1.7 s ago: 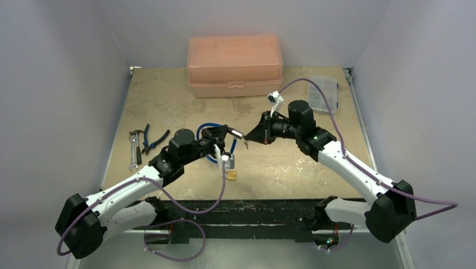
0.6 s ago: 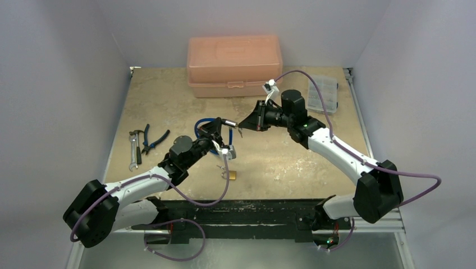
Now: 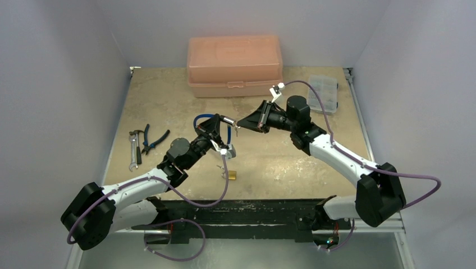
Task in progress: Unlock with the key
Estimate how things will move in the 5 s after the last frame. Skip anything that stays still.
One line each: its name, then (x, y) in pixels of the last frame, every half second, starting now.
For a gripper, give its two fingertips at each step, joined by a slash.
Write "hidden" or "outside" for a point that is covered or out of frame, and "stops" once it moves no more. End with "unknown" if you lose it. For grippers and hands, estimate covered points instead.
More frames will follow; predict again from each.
blue cable lock: (213, 130) (213, 127) (217, 130) (223, 138) (223, 137) (222, 136) (221, 135) (219, 134) (218, 138) stops
cable lock keys: (237, 128) (237, 124) (240, 121) (245, 120) (245, 118) (241, 117) (238, 112) (227, 100) hidden hidden hidden
robot's left gripper: (220, 116)/(220, 117) (219, 113)/(220, 114) (218, 110)/(219, 111) (222, 115)/(222, 116) (222, 113)/(222, 115) (220, 111)/(221, 113) (218, 110)/(218, 111) (211, 105)/(212, 106) (205, 111)/(206, 112) (195, 105)/(209, 117) (182, 93)/(202, 101)
robot's right gripper: (237, 124)/(237, 124) (238, 122)/(238, 122) (238, 117)/(238, 118) (244, 110)/(242, 125) (258, 103)/(267, 111) (257, 127)/(271, 124) (246, 151)/(260, 144) (245, 151)/(259, 145) (240, 146)/(255, 142) (241, 148)/(256, 145) (245, 149)/(260, 149)

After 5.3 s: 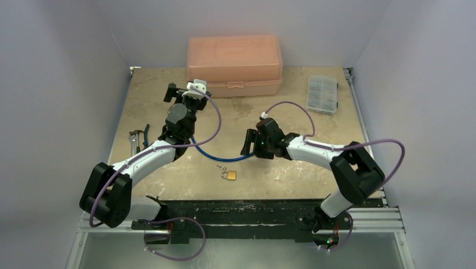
brass padlock: (230, 175) (230, 175) (230, 175) (230, 175) (230, 175) (230, 175) hidden hidden hidden (248, 156) (248, 156)
robot's right gripper: (242, 153)/(258, 155) (245, 147)/(252, 148) (249, 123)/(258, 123) (232, 140)/(246, 134) (223, 181)/(232, 166) (228, 184)/(236, 168) (229, 178)/(233, 172) (229, 171)/(235, 166) (245, 157)/(253, 156) (239, 157)/(256, 157) (232, 147)/(247, 144)

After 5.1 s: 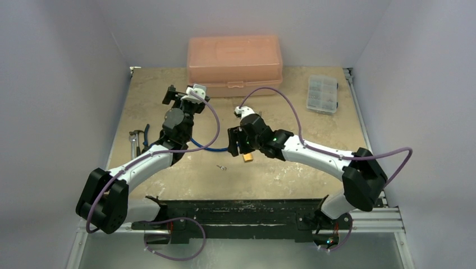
small silver padlock keys: (222, 168) hidden hidden hidden hidden hidden (250, 130) (256, 126) (245, 126) (243, 128) (241, 128)
robot's left gripper: (172, 85)/(195, 91) (171, 85)/(194, 91) (171, 85)/(194, 91) (171, 85)/(194, 91) (171, 86)/(194, 91) (180, 81)/(205, 87) (203, 90)/(221, 100) (222, 120)/(225, 131) (233, 133)/(231, 141) (235, 129)/(235, 135) (238, 129)/(238, 133)
robot's right gripper: (229, 150)/(242, 145) (217, 171)/(226, 163) (219, 171)/(227, 164) (222, 167)/(224, 165) (226, 168)/(226, 168) (238, 146)/(238, 146) (253, 130)/(253, 130) (258, 129)/(258, 129) (248, 129)/(248, 129) (247, 131)/(247, 131) (244, 133)/(244, 133)

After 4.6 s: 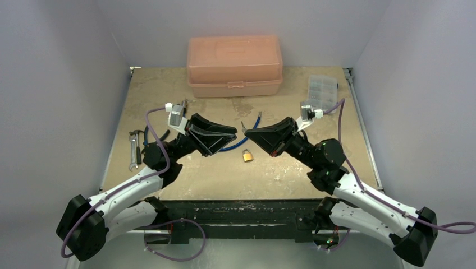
small silver padlock keys: (243, 128) (241, 129) (239, 129) (241, 132) (243, 136) (244, 144) (244, 145) (246, 142) (247, 138) (246, 135) (246, 134)
robot's left gripper: (236, 129)/(235, 135) (238, 129)/(238, 133) (239, 131)/(239, 131) (240, 131)/(240, 132) (244, 136)/(244, 137) (245, 143)/(245, 144) (245, 144)/(245, 144) (241, 136)/(243, 147) (242, 134)/(244, 143) (247, 135)/(248, 139) (248, 135)/(249, 138)
robot's right gripper: (246, 131)/(246, 131) (243, 133)/(243, 133) (242, 133)/(242, 133) (240, 138)/(243, 131) (247, 137)/(253, 125) (242, 140)/(246, 132) (242, 138)/(243, 136) (246, 135)/(246, 135) (248, 130)/(248, 130) stops

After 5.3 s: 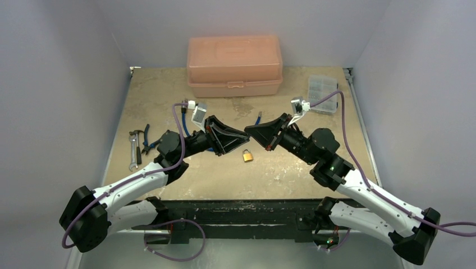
small silver padlock keys: (247, 134) (248, 135) (250, 136) (251, 136) (250, 136) (250, 135) (245, 137) (231, 145) (209, 143) (212, 151) (214, 154)
robot's left gripper: (248, 135)/(249, 138) (248, 135)/(248, 136) (248, 136)/(248, 137) (248, 135)/(248, 136) (248, 134)/(249, 136) (249, 134)/(249, 135) (242, 135)/(243, 135) (228, 145)/(229, 145) (207, 144)/(208, 145) (211, 152)/(212, 152) (213, 154)/(214, 154)
robot's right gripper: (246, 127)/(246, 127) (247, 127)/(247, 127) (251, 130)/(251, 130) (252, 131)/(252, 131) (252, 131)/(252, 131) (252, 130)/(252, 130) (253, 128)/(266, 123) (249, 132)/(269, 132) (242, 150)/(262, 146) (241, 158)/(258, 153) (242, 158)/(256, 154)

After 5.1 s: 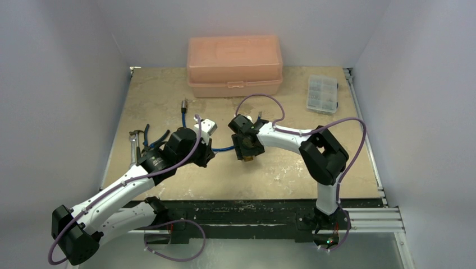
brass padlock: (248, 156) (247, 156) (246, 153) (250, 138) (256, 142) stops
small silver padlock keys: (214, 154) (214, 154) (216, 154) (218, 153) (228, 150) (236, 152) (241, 153) (246, 152) (250, 150) stops
robot's left gripper: (213, 154)/(214, 154) (213, 154)/(214, 154) (214, 154)/(215, 155) (216, 153)/(217, 154) (227, 149)/(227, 149) (233, 152)/(234, 153) (239, 158)/(239, 158) (243, 156)/(244, 157) (247, 151)/(248, 151) stops
robot's right gripper: (242, 157)/(255, 154) (244, 156)/(252, 154) (242, 153)/(251, 152) (248, 134)/(255, 137) (256, 138)/(261, 146) (253, 141)/(258, 148) (253, 140)/(257, 147) (253, 140)/(257, 148) (255, 138)/(259, 146) stops

